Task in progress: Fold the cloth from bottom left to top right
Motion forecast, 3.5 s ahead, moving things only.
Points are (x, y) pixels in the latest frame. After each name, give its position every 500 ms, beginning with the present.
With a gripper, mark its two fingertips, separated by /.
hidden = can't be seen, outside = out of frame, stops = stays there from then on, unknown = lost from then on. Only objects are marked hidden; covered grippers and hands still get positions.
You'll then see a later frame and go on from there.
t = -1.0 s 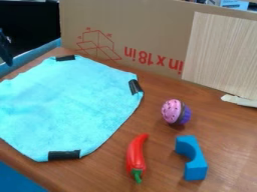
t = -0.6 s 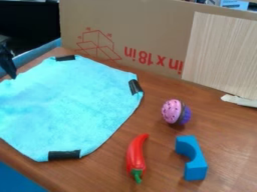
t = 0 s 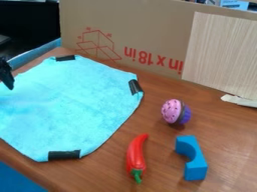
turquoise cloth with black tape: (63, 106) (63, 106) (63, 106) (60, 107) (67, 110) (80, 113) (94, 109) (106, 105)
black robot gripper: (12, 89)/(0, 99) (9, 96)/(0, 105) (3, 103)/(0, 107) (1, 100)/(0, 102) (21, 98)/(16, 100) (64, 95)/(56, 97) (110, 89)/(103, 92) (131, 86)/(124, 91)

